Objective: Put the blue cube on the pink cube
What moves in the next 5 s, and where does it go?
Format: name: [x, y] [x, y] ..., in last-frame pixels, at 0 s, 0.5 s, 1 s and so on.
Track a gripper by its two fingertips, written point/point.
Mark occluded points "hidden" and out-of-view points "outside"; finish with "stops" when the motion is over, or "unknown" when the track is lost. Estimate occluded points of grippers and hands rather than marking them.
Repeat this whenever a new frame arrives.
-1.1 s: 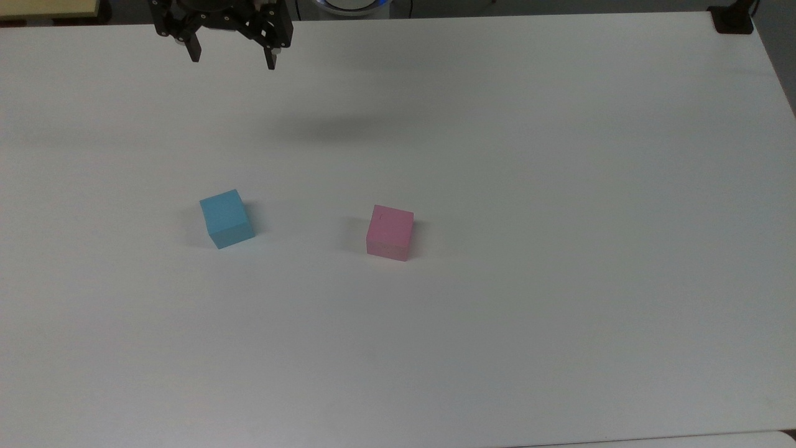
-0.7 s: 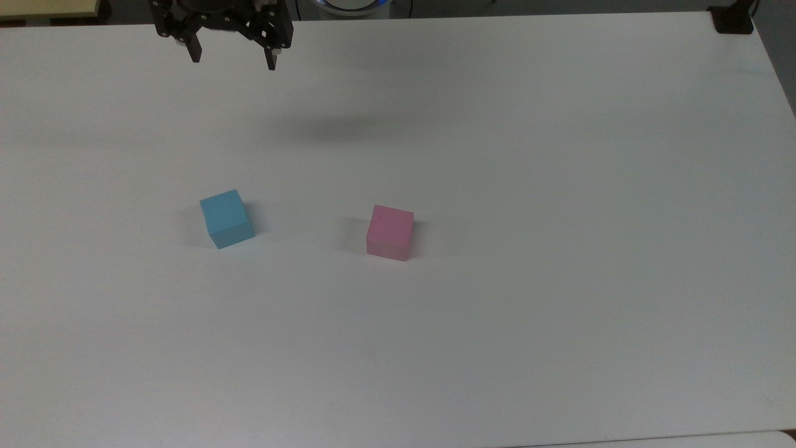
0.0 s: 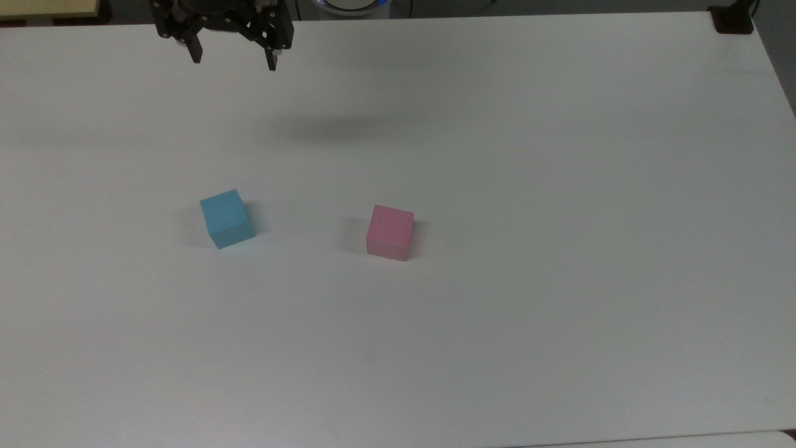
blue cube: [228, 219] [228, 219] [228, 219] [228, 219] [229, 219] [244, 215] [308, 203] [408, 208] [390, 216] stops
gripper: [200, 58]/[270, 65] [202, 71]/[272, 72] [186, 138]/[253, 137] [195, 192]/[254, 183] [200, 212]/[257, 202] [219, 216]/[253, 214] [292, 200]/[329, 201] [394, 206]/[429, 208] [369, 213]/[404, 215] [366, 213]/[417, 215] [337, 194]/[399, 200]

